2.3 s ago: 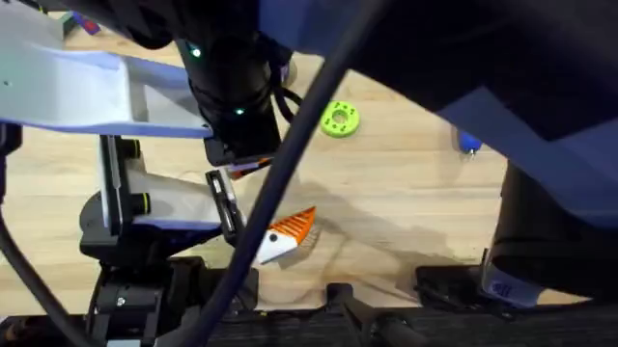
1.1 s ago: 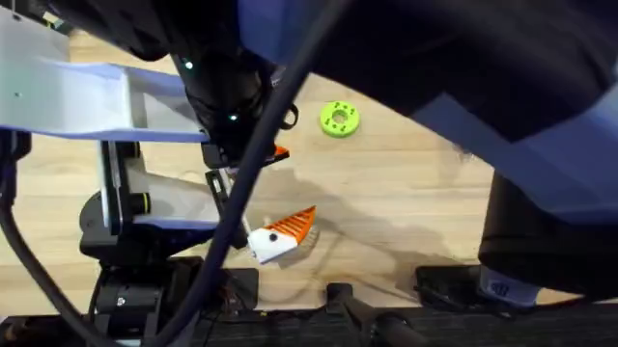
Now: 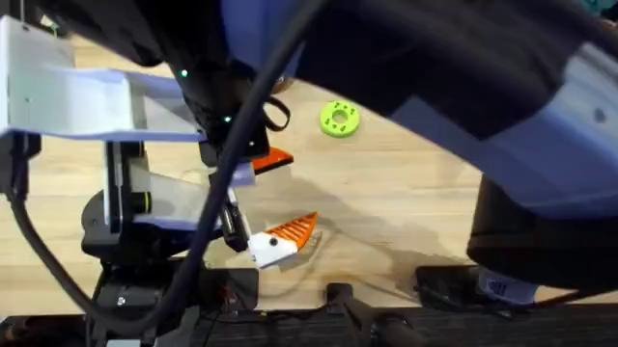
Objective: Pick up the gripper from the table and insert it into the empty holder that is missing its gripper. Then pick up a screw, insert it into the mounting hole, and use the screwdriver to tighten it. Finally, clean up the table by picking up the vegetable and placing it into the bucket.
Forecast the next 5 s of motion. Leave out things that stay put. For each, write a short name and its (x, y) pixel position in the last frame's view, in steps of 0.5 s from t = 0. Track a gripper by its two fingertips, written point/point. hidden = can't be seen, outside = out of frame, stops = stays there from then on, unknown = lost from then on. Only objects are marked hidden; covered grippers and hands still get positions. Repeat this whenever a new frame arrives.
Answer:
blue electric screwdriver: hidden (469, 114) (469, 114) (469, 114) (469, 114) (469, 114) (469, 114) (469, 114) (469, 114) (470, 113) (478, 92)
left gripper: (294, 158)/(317, 212) (293, 157)/(316, 211) (293, 157)/(316, 211) (293, 157)/(316, 211) (296, 165)/(312, 202) (301, 174)/(307, 190) (303, 180)/(304, 183) stops
right gripper: (243, 178)/(263, 128) (261, 142)/(319, 102) (350, 103)/(429, 78) (424, 88)/(492, 81) (439, 80)/(502, 81) (443, 72)/(503, 78) (445, 74)/(500, 82) (444, 91)/(493, 98) (443, 107)/(486, 114) (451, 108)/(483, 113) (464, 86)/(490, 91)

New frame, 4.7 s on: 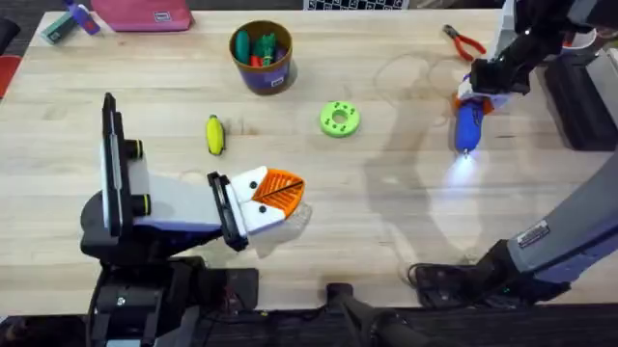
blue electric screwdriver: (470, 113) (483, 77) (441, 48) (385, 20) (341, 6) (296, 26) (251, 46) (229, 66) (217, 80) (209, 91) (207, 97)
right gripper: (458, 109)/(481, 113) (469, 71)/(495, 77) outside outside outside outside (212, 29)/(228, 50) (199, 57)/(221, 86) (191, 76)/(211, 110) (189, 91)/(205, 124) (188, 97)/(203, 129)

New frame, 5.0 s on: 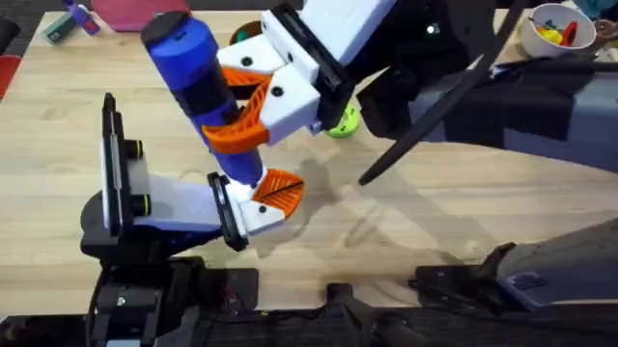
blue electric screwdriver: (207, 97) (201, 104) (201, 105) (234, 78) (266, 50) (311, 30) (396, 56) (420, 81) (415, 97) (412, 103) (412, 103)
left gripper: (303, 180)/(304, 183) (303, 180)/(304, 183) (303, 180)/(304, 183) (303, 180)/(304, 183) (303, 180)/(304, 183) (303, 180)/(304, 183) (303, 180)/(304, 183) (303, 179)/(304, 182) (301, 176)/(302, 179) (296, 165)/(306, 186) (288, 149)/(315, 201)
right gripper: (188, 97)/(203, 129) (184, 103)/(198, 134) (184, 104)/(198, 135) outside outside outside (385, 25)/(373, 43) (409, 62)/(400, 95) (404, 81)/(398, 124) (411, 55)/(397, 95) (425, 0)/(397, 26)

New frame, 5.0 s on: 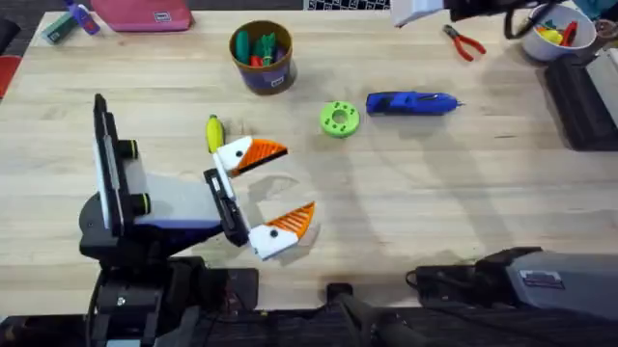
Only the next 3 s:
yellow toy corn: (215, 135) (215, 135) (215, 135) (215, 135) (215, 135) (209, 138) (208, 44)
left gripper: (288, 149)/(315, 201) (229, 136)/(280, 167) (185, 124)/(248, 134) (169, 126)/(233, 126) (187, 138)/(245, 134) (200, 136)/(219, 139) (196, 36)/(218, 40)
right gripper: (425, 0)/(397, 26) (422, 59)/(408, 88) (421, 94)/(415, 125) stops

